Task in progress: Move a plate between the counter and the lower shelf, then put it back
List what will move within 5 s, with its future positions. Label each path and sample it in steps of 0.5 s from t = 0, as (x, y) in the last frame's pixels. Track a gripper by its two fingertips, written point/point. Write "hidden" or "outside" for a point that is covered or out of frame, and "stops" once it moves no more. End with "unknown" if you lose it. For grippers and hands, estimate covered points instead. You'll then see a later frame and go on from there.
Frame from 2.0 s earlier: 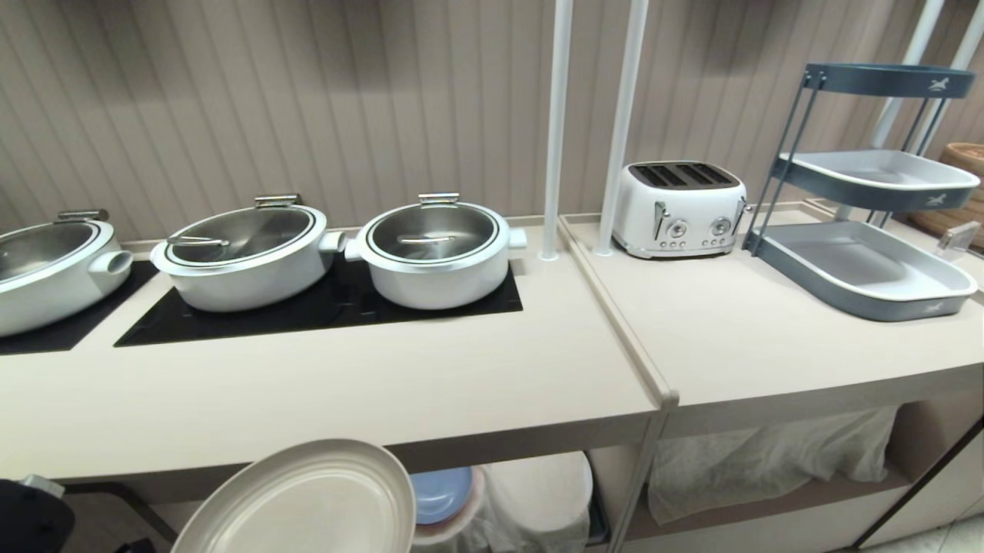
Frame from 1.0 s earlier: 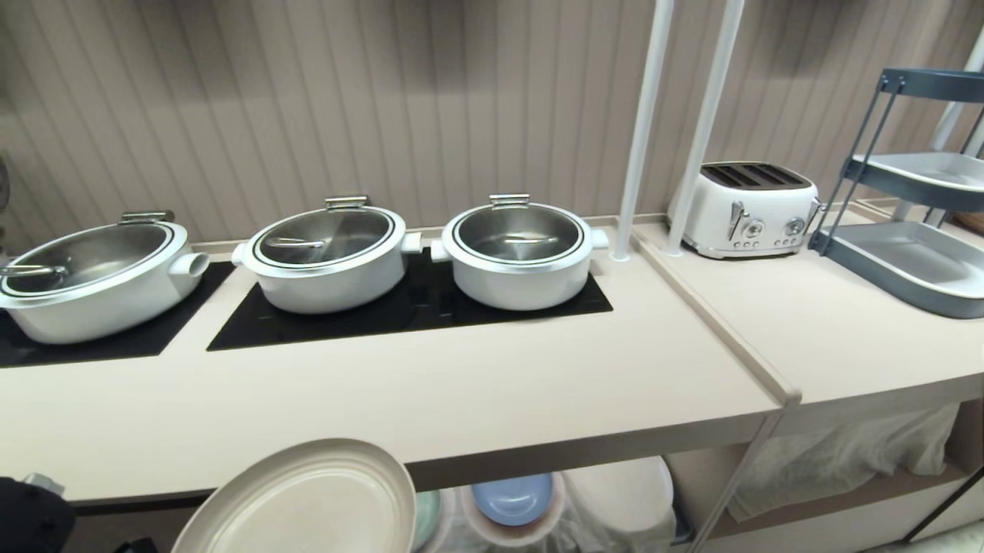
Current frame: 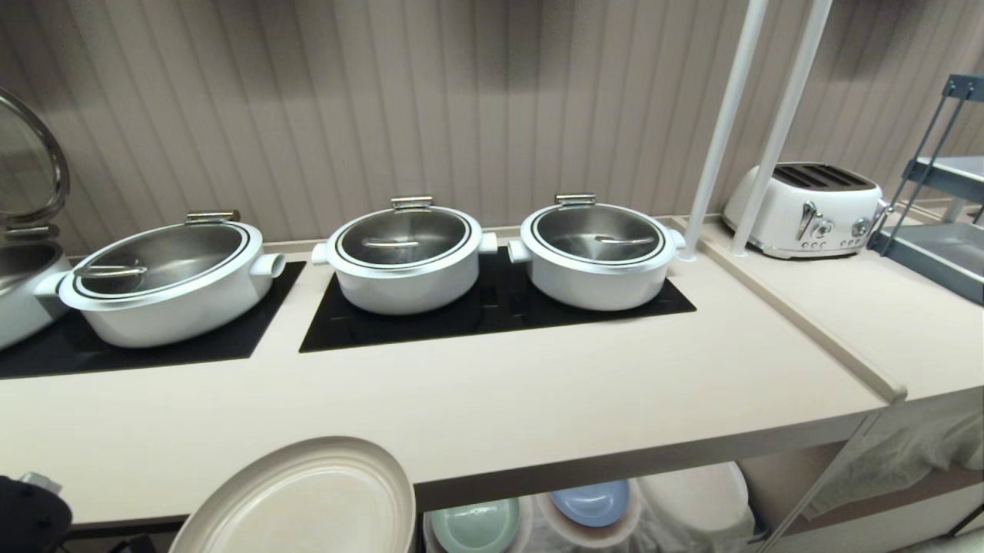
beige plate: (291, 536) (292, 537) (310, 504) (333, 461) (357, 423) (391, 414) (426, 405) (438, 402) stops
robot's left gripper: outside outside outside (210, 533)/(216, 528) (273, 447)/(278, 442) (331, 438)/(335, 434) (365, 424)/(369, 421) (376, 430)/(379, 427) (388, 432)/(391, 428) (374, 444)/(407, 415) (363, 439)/(412, 397)

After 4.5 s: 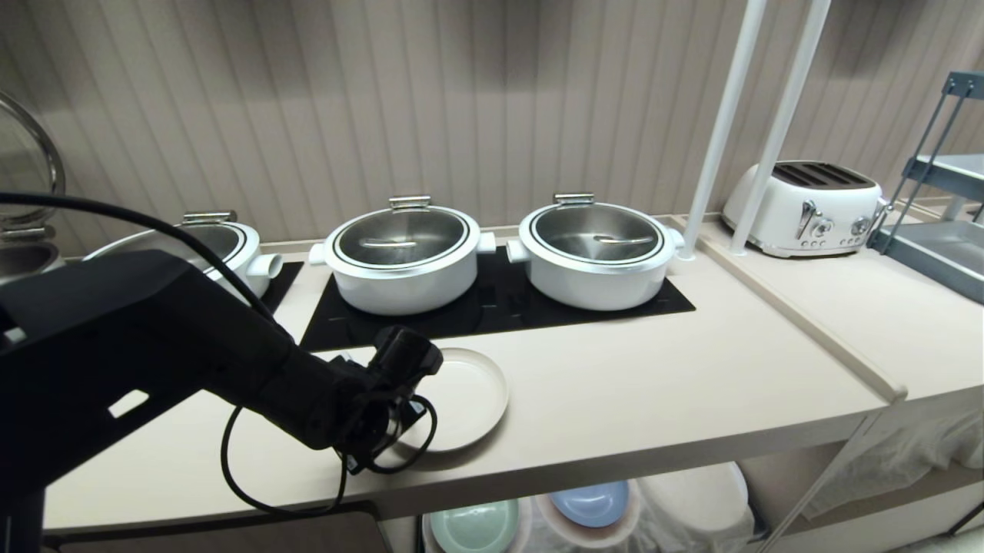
robot's left gripper: (373, 445)/(408, 415) (363, 439)/(412, 395) (342, 433)/(400, 383) (318, 436)/(382, 381) (319, 429)/(342, 411) (260, 457)/(263, 455) (209, 447)/(212, 445) (169, 490)/(172, 489) (109, 525)/(113, 525) outside outside

